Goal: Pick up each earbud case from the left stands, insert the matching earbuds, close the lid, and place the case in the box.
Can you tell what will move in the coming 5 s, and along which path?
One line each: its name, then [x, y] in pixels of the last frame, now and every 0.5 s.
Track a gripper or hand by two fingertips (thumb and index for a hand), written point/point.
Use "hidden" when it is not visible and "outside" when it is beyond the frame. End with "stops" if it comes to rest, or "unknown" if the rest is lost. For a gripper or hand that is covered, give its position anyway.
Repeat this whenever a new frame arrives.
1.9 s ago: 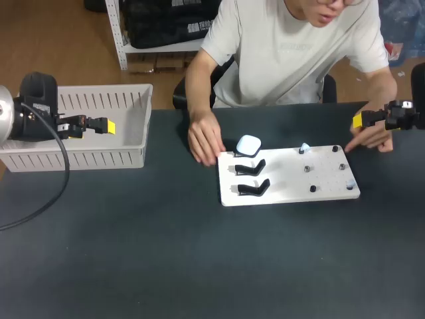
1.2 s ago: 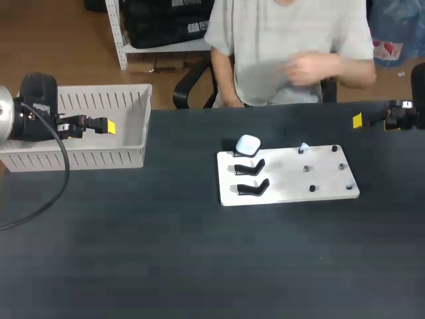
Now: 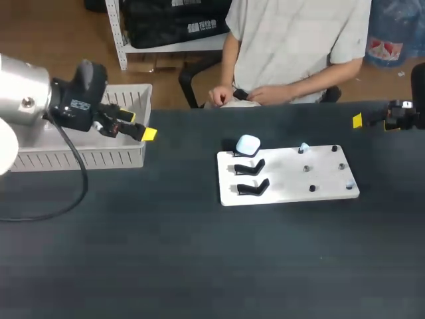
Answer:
hand on the left: [226, 100]/[220, 105] [232, 103]/[224, 106] [235, 104]/[228, 107] [239, 104]/[231, 108] [240, 104]/[233, 108] [240, 104]/[233, 108] [236, 104]/[228, 108] outside outside outside outside
robot's left gripper: [135, 117]/[154, 134] [174, 115]/[182, 138] [203, 119]/[205, 143] [218, 128]/[216, 151] [228, 132]/[226, 150] [234, 139]/[233, 150] [240, 140]/[239, 151] [244, 141]/[243, 151] [246, 142]/[245, 151] stops

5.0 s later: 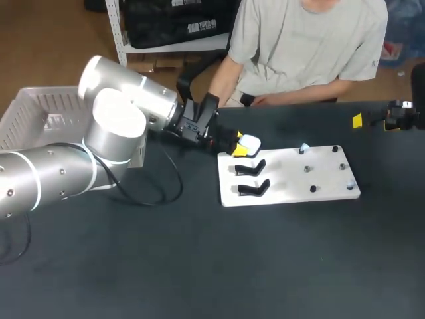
light blue earbud case: [249, 145] [240, 122] [235, 121] [232, 124] [232, 124] [239, 131] [246, 133] stops
robot's left gripper: [248, 144]/[248, 150] [241, 121]/[240, 128] [236, 119]/[235, 127] [232, 123]/[232, 131] [231, 123]/[232, 131] [240, 131]/[240, 139] [246, 133]/[246, 140] [249, 133]/[249, 140] stops
robot's right gripper: [357, 124]/[386, 127] [357, 124]/[386, 127] [357, 124]/[386, 127] [357, 124]/[386, 127] [357, 124]/[386, 127] [347, 134]/[375, 135] [322, 153]/[348, 150] [304, 160]/[329, 154] [275, 149]/[300, 139] [261, 141]/[287, 130] [256, 139]/[282, 129]

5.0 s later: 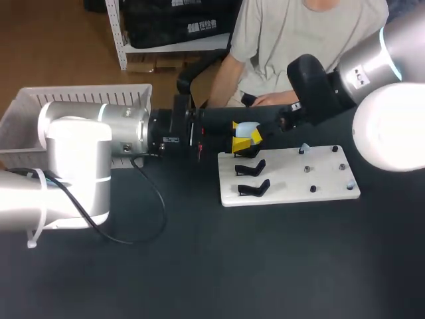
robot's right gripper: [256, 139]/[282, 129] [255, 135]/[281, 126] [272, 124]/[299, 115] [317, 145]/[348, 139] [339, 177]/[368, 171] [349, 190]/[368, 186] [345, 193]/[369, 187] [349, 190]/[366, 186] [348, 188]/[362, 185] [350, 189]/[361, 187] [352, 187]/[359, 186]

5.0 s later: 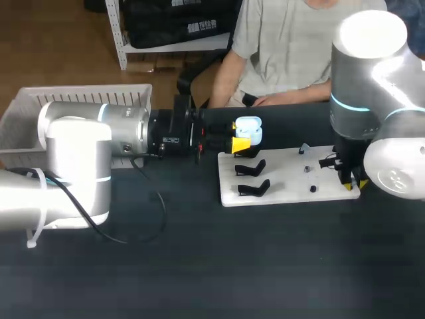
light blue earbud: [353, 183] [344, 161] [304, 128] [294, 122] [280, 117] [274, 118] [278, 121] [270, 119] [261, 122] [256, 121] [252, 121]
robot's right gripper: [352, 187]/[359, 186] [341, 165]/[348, 164] [300, 133]/[308, 130] [291, 127]/[299, 125] [277, 120]/[285, 120] [272, 121]/[280, 122] [275, 126]/[282, 129] [268, 125]/[275, 127] [262, 131]/[269, 133] [255, 124]/[261, 128] [253, 127]/[259, 130]

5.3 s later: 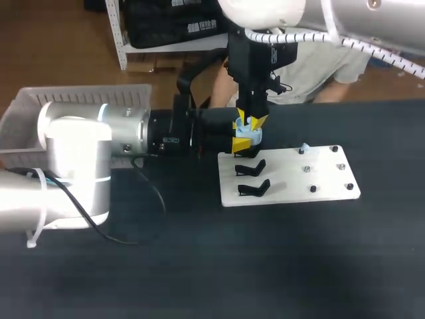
light blue earbud: [250, 122] [250, 122] [250, 122] [251, 122] [252, 123] [253, 126] [254, 128] stops
robot's right gripper: [250, 126]/[256, 130] [251, 127]/[256, 130] [250, 126]/[256, 130] [252, 127]/[257, 130] [254, 127]/[259, 130] [252, 132]/[258, 135] [246, 121]/[263, 130] [244, 132]/[262, 141] [250, 124]/[269, 134] [254, 115]/[284, 127] [280, 109]/[306, 113]

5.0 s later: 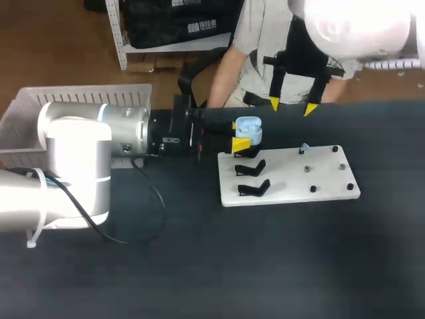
light blue earbud: [304, 148] [304, 148] [304, 148] [304, 148] [304, 148] [304, 148] [304, 148] [305, 146] [304, 141] [305, 124] [301, 114]
robot's right gripper: [280, 109]/[306, 113] [302, 118]/[323, 120] [303, 130]/[321, 132] [303, 141]/[318, 142] [303, 145]/[316, 146] [303, 148]/[315, 149] [303, 150]/[314, 151] [305, 150]/[312, 150] [303, 143]/[310, 144] [305, 123]/[312, 125] [299, 116]/[306, 119]

